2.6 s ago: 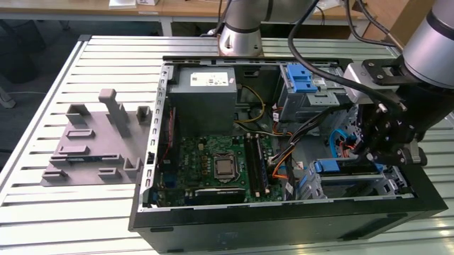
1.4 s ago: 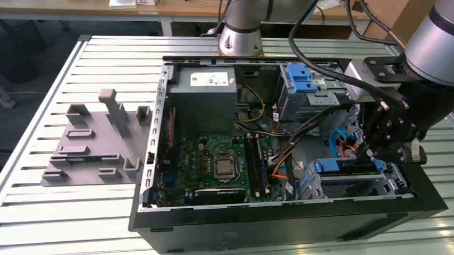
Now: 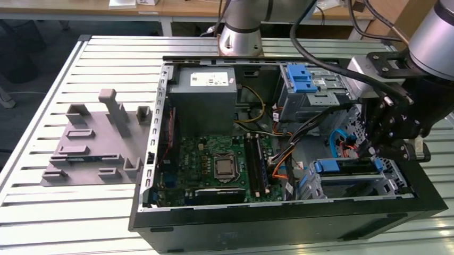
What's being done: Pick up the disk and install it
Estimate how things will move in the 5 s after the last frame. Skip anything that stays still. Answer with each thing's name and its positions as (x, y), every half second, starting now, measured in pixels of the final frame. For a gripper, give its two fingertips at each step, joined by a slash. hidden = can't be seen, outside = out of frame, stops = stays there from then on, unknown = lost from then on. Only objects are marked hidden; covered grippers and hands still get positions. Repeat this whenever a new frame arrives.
gripper: (365, 153)/(366, 153) (367, 152)/(367, 152) (366, 151)/(366, 152) (365, 150)/(365, 150) (364, 148)/(364, 148) (361, 146)/(361, 146) (357, 144)/(358, 144) (356, 143)/(357, 143) (355, 139)/(355, 139) (352, 133)/(353, 137) (351, 133)/(353, 137)

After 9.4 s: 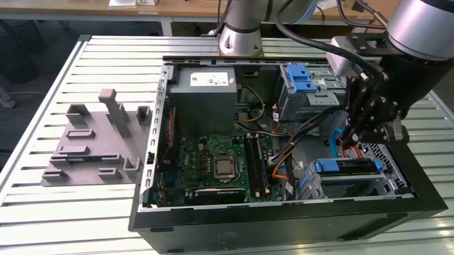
gripper: (348, 139)/(350, 142) (349, 141)/(351, 144) (349, 146)/(350, 149) (349, 147)/(350, 151) (350, 150)/(351, 153) (351, 153)/(352, 156) (351, 154)/(353, 157) stops

